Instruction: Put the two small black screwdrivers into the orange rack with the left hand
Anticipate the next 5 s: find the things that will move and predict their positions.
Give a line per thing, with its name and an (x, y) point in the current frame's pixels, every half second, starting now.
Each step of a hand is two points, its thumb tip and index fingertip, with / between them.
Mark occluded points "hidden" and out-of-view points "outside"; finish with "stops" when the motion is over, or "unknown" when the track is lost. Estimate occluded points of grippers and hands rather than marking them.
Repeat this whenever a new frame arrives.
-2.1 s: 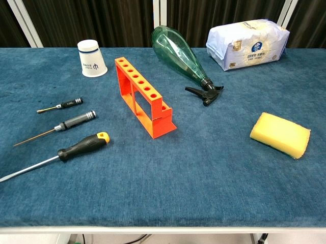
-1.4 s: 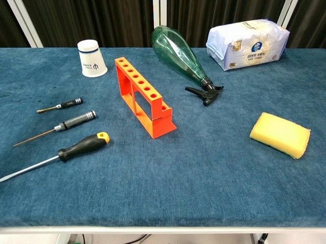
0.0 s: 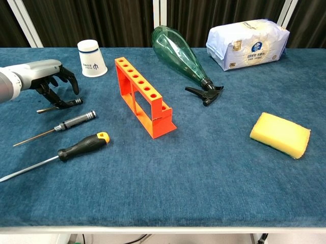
short black screwdriver: (62, 105) (63, 104) (70, 91) (85, 63) (103, 28) (118, 36) (127, 41) (129, 49) (130, 66) stops
five-fingered robot hand: (72, 105)/(77, 94) (74, 104)/(77, 96) (77, 89)/(79, 84) (85, 57)/(86, 49) (101, 17)/(104, 12) (117, 27)/(118, 19) (127, 32)/(127, 24) (129, 38)/(130, 27) (128, 40)/(135, 21) (76, 62)/(83, 48) (67, 104)/(76, 91)

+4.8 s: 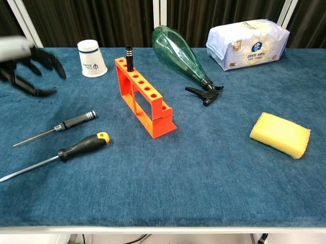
dark gray screwdriver with thin gold shaft: (60, 127) (60, 127) (60, 127) (59, 120) (60, 112) (57, 102) (75, 83) (88, 64) (112, 59) (133, 45) (144, 27)
five-fingered robot hand: (56, 91)/(65, 78) (80, 118)/(88, 105) (85, 125)/(92, 110) (85, 121)/(89, 111) (81, 109)/(84, 99) (73, 92)/(75, 81) (70, 66)/(74, 58) (78, 42)/(81, 34) (110, 34)/(112, 27) (135, 17)/(136, 13) (142, 1)/(143, 0)

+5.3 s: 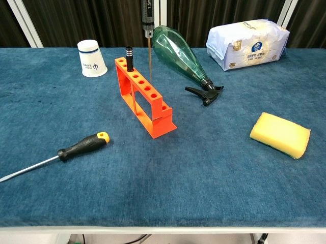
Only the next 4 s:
dark gray screwdriver with thin gold shaft: (148, 23) (144, 32) (142, 44) (142, 67) (145, 79) (148, 78) (148, 81) stops
five-fingered robot hand: outside (147, 3)/(147, 0) (145, 15)/(146, 9) (142, 44)/(143, 38) (146, 60)/(147, 53) (149, 59)/(150, 53) (150, 65)/(152, 60) (150, 67)/(160, 52) (114, 48)/(128, 26)

